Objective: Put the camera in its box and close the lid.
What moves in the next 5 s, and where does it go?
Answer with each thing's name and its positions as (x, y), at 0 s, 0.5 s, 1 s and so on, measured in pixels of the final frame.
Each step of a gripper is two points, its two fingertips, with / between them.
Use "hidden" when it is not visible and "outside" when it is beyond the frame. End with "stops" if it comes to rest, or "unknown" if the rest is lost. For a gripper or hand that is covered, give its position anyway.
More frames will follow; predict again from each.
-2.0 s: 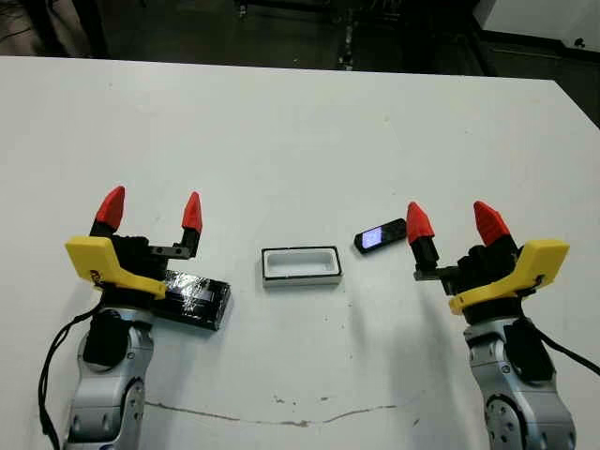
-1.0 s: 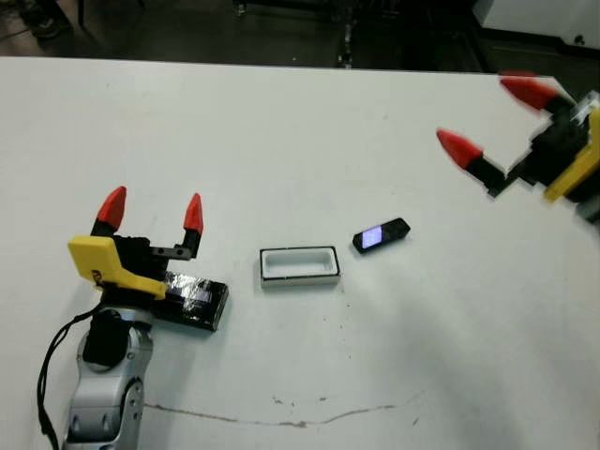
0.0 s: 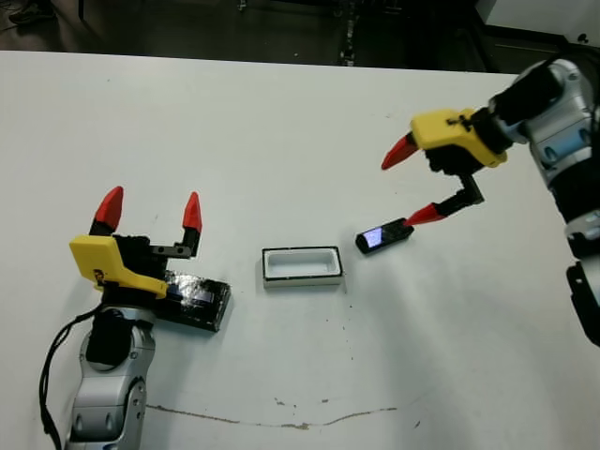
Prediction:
small black camera: (383, 235) (383, 235) (383, 235) (383, 235) (383, 235) (383, 235) (382, 235) (378, 227) (359, 189) (338, 192) (316, 222)
right gripper: (404, 223)/(382, 169) (399, 247)/(365, 199) (394, 257)/(360, 211) (392, 261)/(360, 215) (392, 262)/(363, 217) (388, 262)/(365, 226) (378, 251)/(368, 230) (371, 240)/(364, 221) (349, 199)/(349, 176) (325, 200)/(329, 175) (302, 229)/(306, 205)

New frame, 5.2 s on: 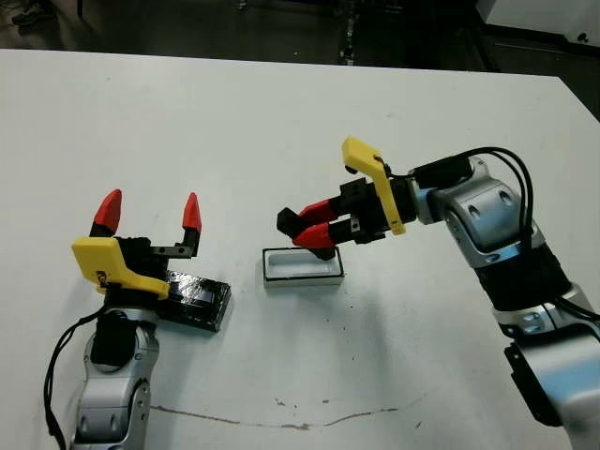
small black camera: (307, 234) (307, 240) (307, 245) (307, 250) (307, 254) (307, 256) (304, 262) stops
left gripper: (119, 189)/(193, 192) (119, 189)/(194, 192) (119, 189)/(194, 192) (119, 188)/(194, 192) (119, 188)/(194, 192) (121, 188)/(195, 192) (121, 189)/(196, 194) (122, 190)/(197, 194) (121, 190)/(195, 194) (108, 176)/(187, 186) (120, 178)/(178, 205)
right gripper: (292, 241)/(297, 217) (292, 247)/(297, 223) (292, 253)/(296, 229) (293, 259)/(296, 235) (294, 264)/(296, 240) (294, 266)/(296, 242) (301, 271)/(299, 246) (307, 277)/(304, 236) (318, 233)/(322, 182) (360, 197)/(380, 165) (398, 198)/(420, 183)

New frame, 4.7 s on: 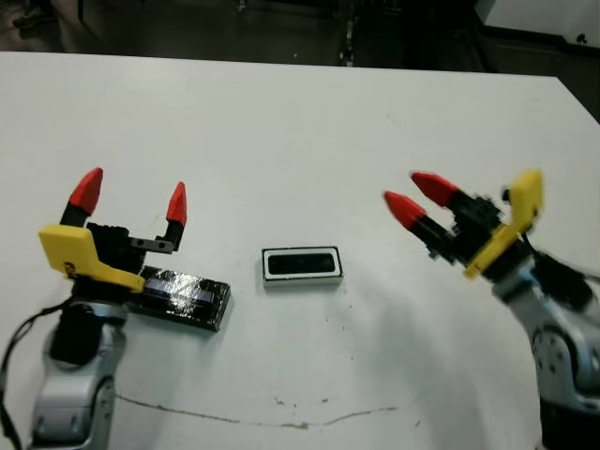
left gripper: (100, 168)/(182, 182) (133, 184)/(175, 220) (165, 200)/(168, 258) (193, 221)/(169, 291) (210, 245)/(178, 313) (205, 257)/(174, 324) (202, 267)/(172, 333) (206, 269)/(179, 333) (204, 271)/(180, 331) (200, 269)/(180, 328) (199, 279)/(185, 323)
right gripper: (384, 193)/(412, 174) (407, 201)/(426, 189) (429, 209)/(440, 203) (441, 214)/(447, 212) (438, 215)/(444, 213) (437, 216)/(443, 213) (436, 217)/(442, 214) (436, 218)/(441, 215) stops

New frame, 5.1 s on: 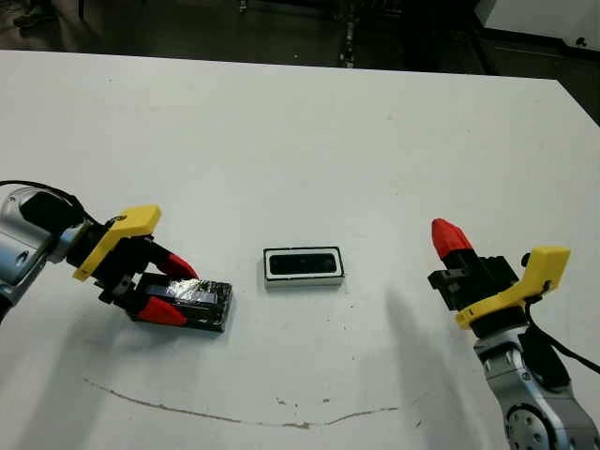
glossy black box lid: (180, 303) (184, 292) (206, 237) (239, 208) (263, 235) (266, 245) (270, 254) (280, 254) (288, 255) (296, 259) (302, 261)
left gripper: (199, 281)/(187, 322) (199, 269)/(193, 308) (208, 214)/(215, 248) (229, 186)/(249, 214) (255, 215)/(275, 238) (261, 225)/(279, 250) (268, 233)/(284, 259) (279, 233)/(293, 259) (288, 233)/(301, 262) (299, 237)/(308, 268) (307, 239)/(314, 270)

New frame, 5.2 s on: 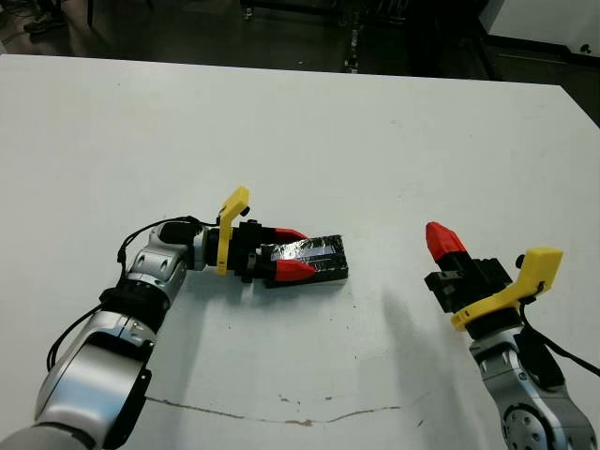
glossy black box lid: (305, 262) (308, 262) (310, 262) (311, 262) (313, 262) (314, 262) (317, 262) (319, 262) (315, 262) (311, 262) (308, 262)
left gripper: (309, 240)/(316, 271) (313, 240)/(321, 269) (316, 240)/(323, 270) (318, 240)/(325, 271) (320, 240)/(327, 270) (321, 241)/(329, 268) (324, 241)/(332, 269) (327, 239)/(335, 270) (322, 236)/(332, 274) (315, 233)/(327, 280) (298, 225)/(313, 277)

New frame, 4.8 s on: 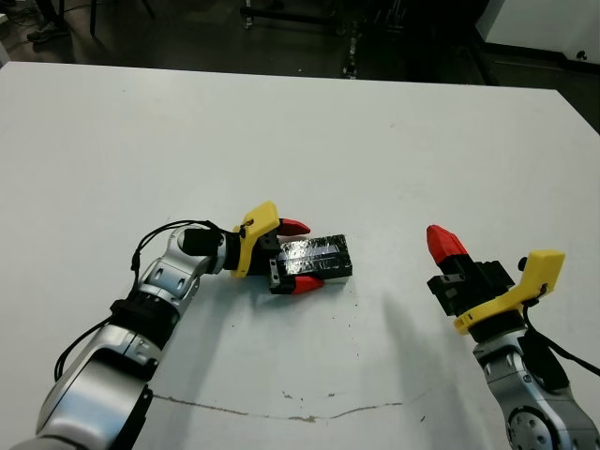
left gripper: (310, 231)/(324, 283) (278, 217)/(297, 268) (247, 203)/(269, 253) (215, 188)/(241, 238) (258, 187)/(278, 219) (301, 186)/(315, 199) (315, 200)/(325, 207) (323, 217)/(329, 221) (336, 227)/(339, 230) (352, 232)/(355, 236) (365, 236)/(367, 240)

